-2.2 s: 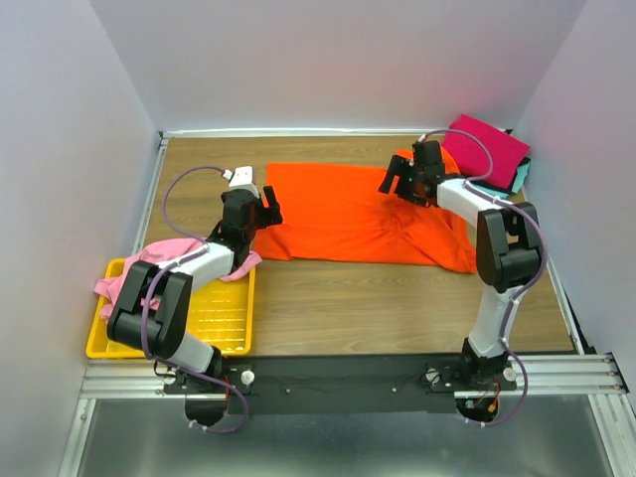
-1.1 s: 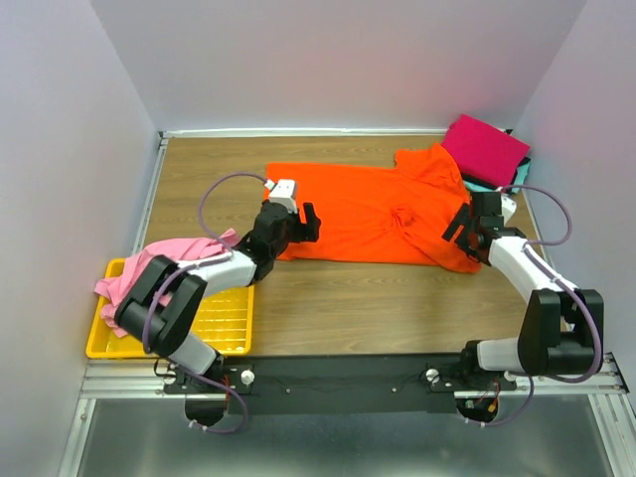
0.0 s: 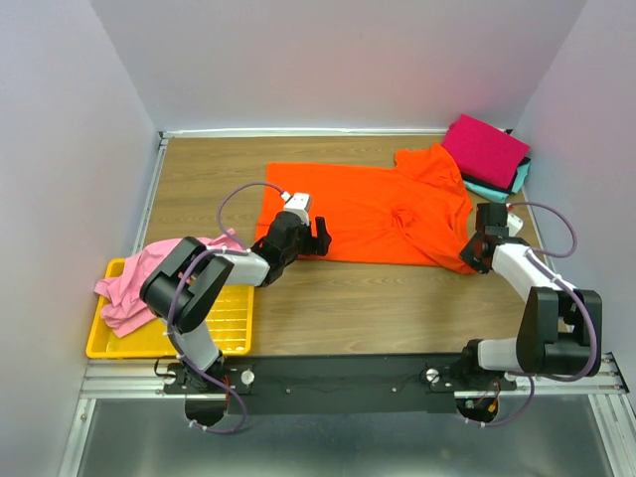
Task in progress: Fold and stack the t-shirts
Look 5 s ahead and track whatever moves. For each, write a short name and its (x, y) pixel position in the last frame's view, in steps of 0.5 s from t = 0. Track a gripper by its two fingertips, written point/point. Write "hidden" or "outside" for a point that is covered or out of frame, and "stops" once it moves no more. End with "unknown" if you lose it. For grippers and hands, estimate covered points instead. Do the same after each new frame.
orange t-shirt: (372, 211) (373, 210) (374, 209) (378, 210) (384, 215) (383, 215) (380, 215) (380, 222) (377, 230) stops
robot's left gripper: (306, 234)/(330, 237) (305, 236)/(329, 240) (305, 235)/(329, 239) (299, 235)/(323, 238) (296, 231)/(322, 234) (300, 220)/(325, 223) (301, 228)/(326, 231) (299, 239)/(324, 241) (297, 254)/(323, 255) (310, 230)/(337, 231) (313, 242)/(339, 246)
robot's right gripper: (469, 262)/(469, 262) (474, 252)/(474, 252) (482, 252)/(482, 252) (492, 254)/(492, 254) (490, 242)/(506, 253) (433, 222)/(458, 233) (416, 236)/(440, 246) (416, 249)/(439, 261) (422, 259)/(445, 271) (424, 249)/(449, 260) (421, 251)/(445, 262)

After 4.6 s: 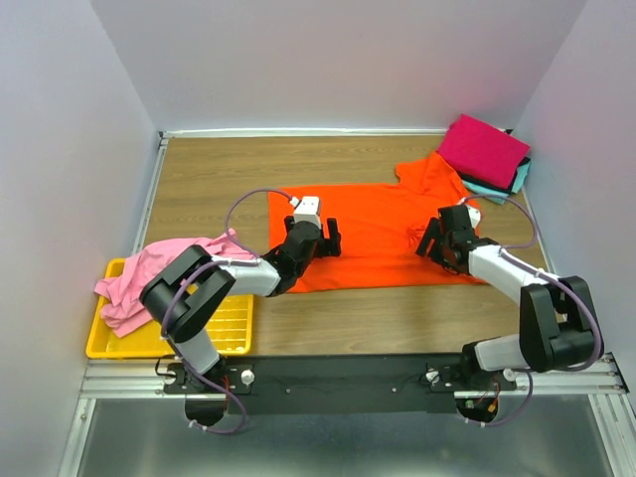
orange t-shirt: (377, 232) (379, 235) (381, 241) (380, 251) stops
robot's left gripper: (312, 232)/(339, 235) (312, 243)/(338, 246) (309, 249)/(334, 252) (303, 260)/(328, 262) (304, 240)/(331, 243) (260, 193)/(285, 189) (253, 201)/(270, 198) (256, 205)/(267, 204) (258, 206)/(267, 205) (260, 207)/(263, 207) (262, 208)/(262, 208)
robot's right gripper: (422, 251)/(448, 262) (421, 253)/(445, 265) (418, 268)/(442, 281) (415, 280)/(440, 295) (420, 242)/(446, 258) (409, 179)/(435, 193) (413, 172)/(437, 186) (414, 176)/(438, 189) (414, 173)/(438, 187) (415, 173)/(439, 186) (422, 170)/(446, 184)

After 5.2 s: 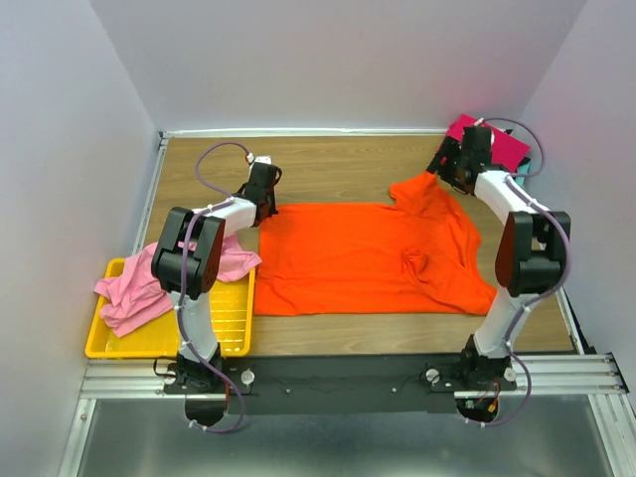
orange t-shirt: (378, 255) (378, 255) (378, 255) (378, 254) (379, 246) (379, 238) (378, 243) (378, 252) (378, 257) stops
robot's left gripper: (263, 208)/(263, 208) (264, 208)/(264, 208) (264, 208)/(264, 208) (264, 208)/(264, 208) (271, 187)/(271, 187) (276, 173)/(276, 173) (271, 186)/(271, 186) (272, 196)/(272, 196) (267, 212)/(267, 212) (247, 232)/(272, 227) (259, 213)/(289, 208)
robot's right gripper: (430, 169)/(451, 180) (432, 164)/(448, 172) (420, 168)/(433, 174) (424, 172)/(424, 172) (445, 162)/(445, 162) (457, 162)/(457, 162) (458, 185)/(458, 185) (462, 207)/(462, 207) (468, 219)/(468, 219) (475, 232)/(476, 233) (471, 220)/(488, 232)

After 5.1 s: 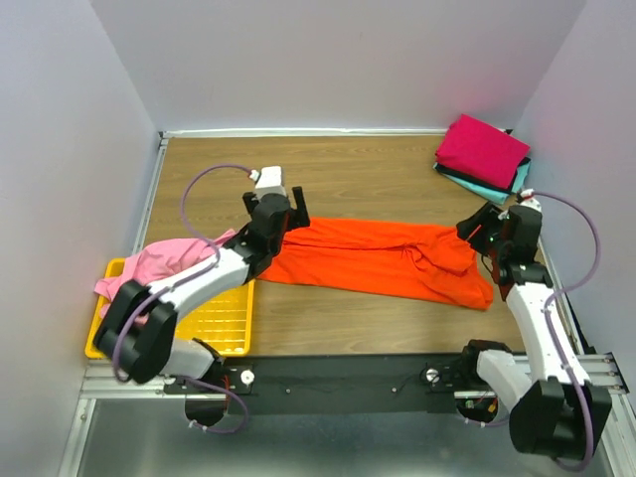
robot's left gripper: (271, 207)/(302, 204) (289, 209)/(319, 210) stops
robot's right gripper: (460, 223)/(476, 234) (425, 230)/(442, 238) (423, 221)/(437, 228) (426, 226)/(428, 227) (427, 227)/(427, 227) (430, 225)/(430, 225) (426, 231)/(438, 235) (430, 236)/(430, 236) (429, 232)/(429, 232) (416, 256)/(416, 256) (405, 268)/(416, 271)

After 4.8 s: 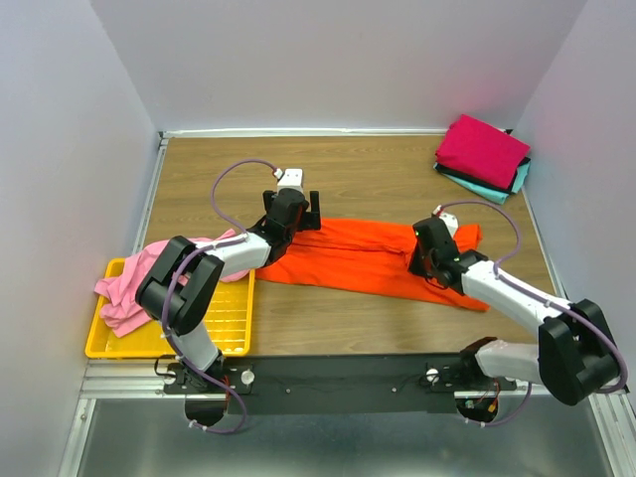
robot's right gripper: (413, 265)/(413, 265) (409, 256)/(430, 263) (425, 235)/(447, 243) (421, 240)/(442, 247) (417, 246)/(438, 252) (419, 257)/(439, 265) (415, 265)/(434, 274) (427, 240)/(449, 250) (431, 251)/(453, 261) (423, 257)/(444, 268) (427, 255)/(450, 267)

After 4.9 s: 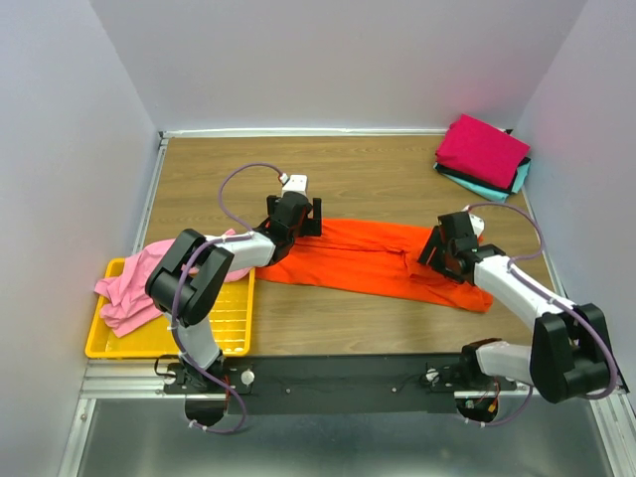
orange t-shirt: (380, 259) (384, 258) (393, 253) (391, 254) (390, 254) (389, 254) (389, 255) (390, 255) (388, 251) (380, 240) (375, 239)
robot's left gripper: (287, 217)/(315, 220) (287, 218)/(316, 220) (284, 229)/(313, 230) (296, 223)/(324, 225) (292, 235)/(321, 235) (291, 236)/(319, 236) (288, 239)/(317, 239) (312, 228)/(341, 231) (306, 243)/(334, 245) (309, 258)/(337, 259) (335, 283)/(362, 287)
robot's right gripper: (424, 259)/(446, 271) (438, 250)/(460, 264) (450, 237)/(469, 252) (420, 231)/(442, 241) (429, 249)/(436, 252) (435, 257)/(435, 257) (426, 252)/(449, 260) (425, 242)/(450, 252) (420, 235)/(444, 245) (403, 207)/(427, 214) (375, 189)/(397, 191)

